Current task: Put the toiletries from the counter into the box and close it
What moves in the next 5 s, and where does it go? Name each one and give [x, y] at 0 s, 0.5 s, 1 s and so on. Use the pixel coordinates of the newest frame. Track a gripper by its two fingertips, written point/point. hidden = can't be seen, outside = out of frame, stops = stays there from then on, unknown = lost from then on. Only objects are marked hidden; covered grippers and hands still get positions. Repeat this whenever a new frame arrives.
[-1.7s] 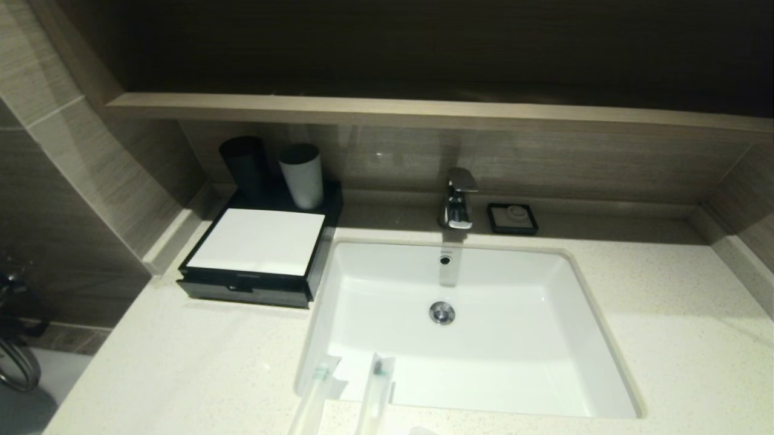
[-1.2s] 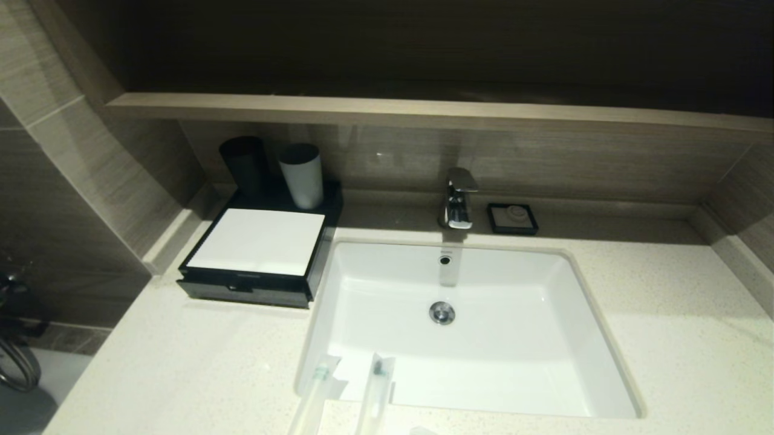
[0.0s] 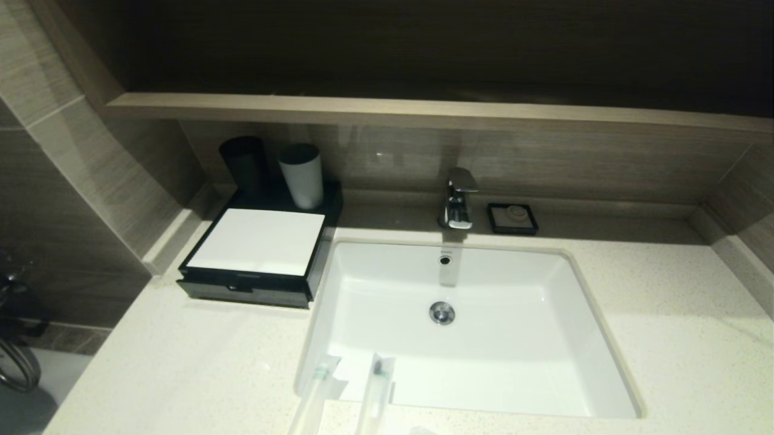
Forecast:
robot's left gripper: outside outside outside outside [64, 286]/[66, 286] [148, 295]/[150, 295] [178, 305]/[180, 305] [190, 316]/[192, 316] [203, 312]/[205, 312] [216, 306]/[217, 306] [225, 307]/[226, 307]

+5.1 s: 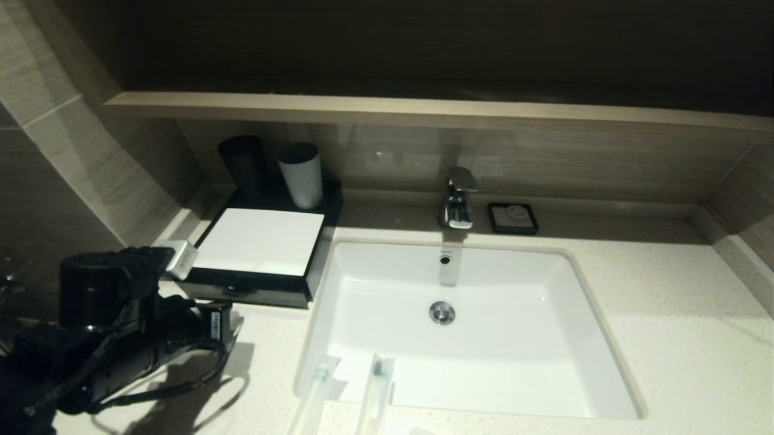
robot's left gripper: [226, 305]/[227, 306] [230, 300]/[232, 300] [233, 299]/[234, 299] [234, 295]/[236, 295] [236, 291]/[238, 291] [238, 292]/[239, 292] [241, 289]/[242, 289] [242, 286]/[244, 287] [244, 286]/[246, 286] stops

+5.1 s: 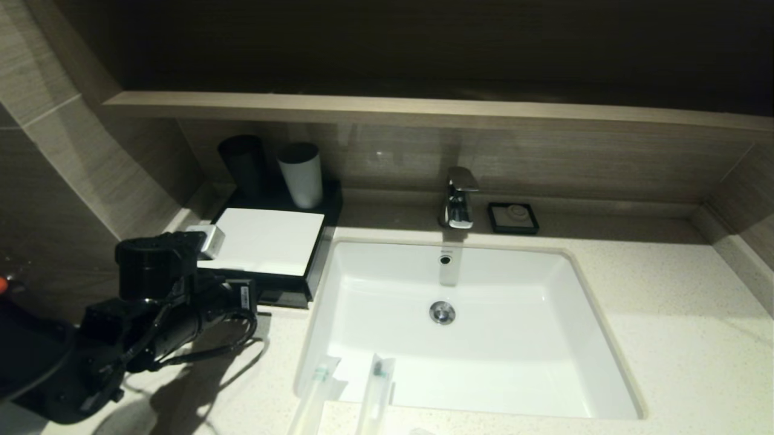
black toiletry box drawer: [253, 257] [253, 257] [253, 258] [253, 259] [250, 263] [248, 270] [246, 275] [243, 283] [241, 287] [239, 293] [235, 303]
robot's left gripper: [247, 281]/[249, 281] [249, 280]/[251, 280] [250, 280]/[252, 280] [249, 284]/[250, 284] [247, 291]/[249, 292] [245, 299]/[247, 299] [240, 305]/[242, 305] [235, 313]/[237, 313] [230, 318]/[232, 319] [223, 327]/[225, 327] [217, 337]/[218, 338]

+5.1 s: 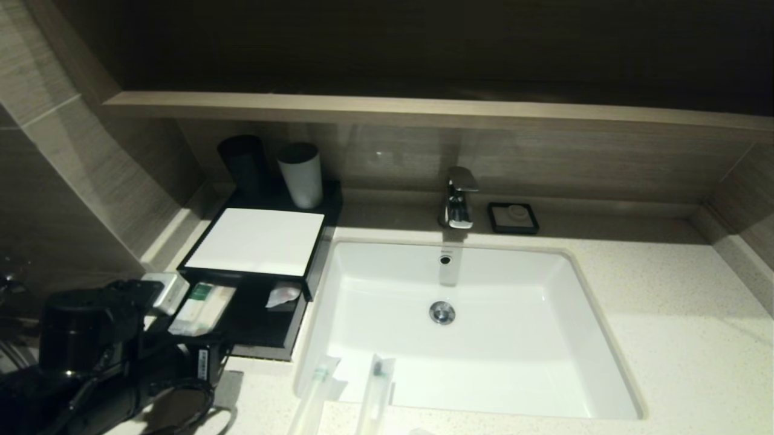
black toiletry box drawer: [235, 304] [235, 304] [235, 304] [235, 304] [235, 304] [235, 304] [235, 304] [235, 304] [234, 306] [231, 311] [227, 320]
robot's left gripper: [216, 338]/[218, 338] [209, 341]/[210, 341] [208, 321]/[210, 322] [217, 315]/[218, 315] [234, 318]/[235, 318] [224, 320]/[226, 321] [226, 321]/[228, 321] [229, 327]/[230, 327] [228, 334]/[230, 334] [222, 345]/[224, 346] [212, 357]/[214, 357]

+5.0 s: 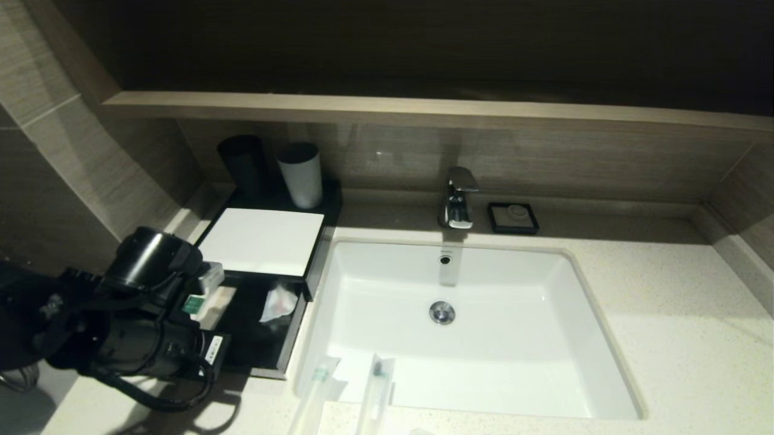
robot's left gripper: [212, 357]/[214, 357] [203, 367]/[205, 367] [200, 348]/[202, 349] [205, 370]/[207, 371] [210, 405]/[211, 406] [228, 427]/[230, 428] [246, 415]/[247, 416] [267, 408]/[268, 409] [282, 420]/[284, 421] [282, 433]/[283, 434] outside

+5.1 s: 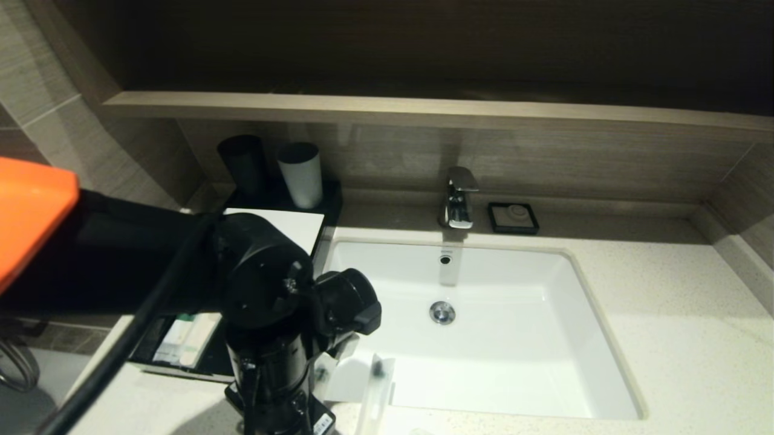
robot's left gripper: outside outside outside outside outside [271, 432]/outside [278, 425]/outside [275, 424]/outside [273, 422]/outside [273, 421]/outside [278, 427]/outside

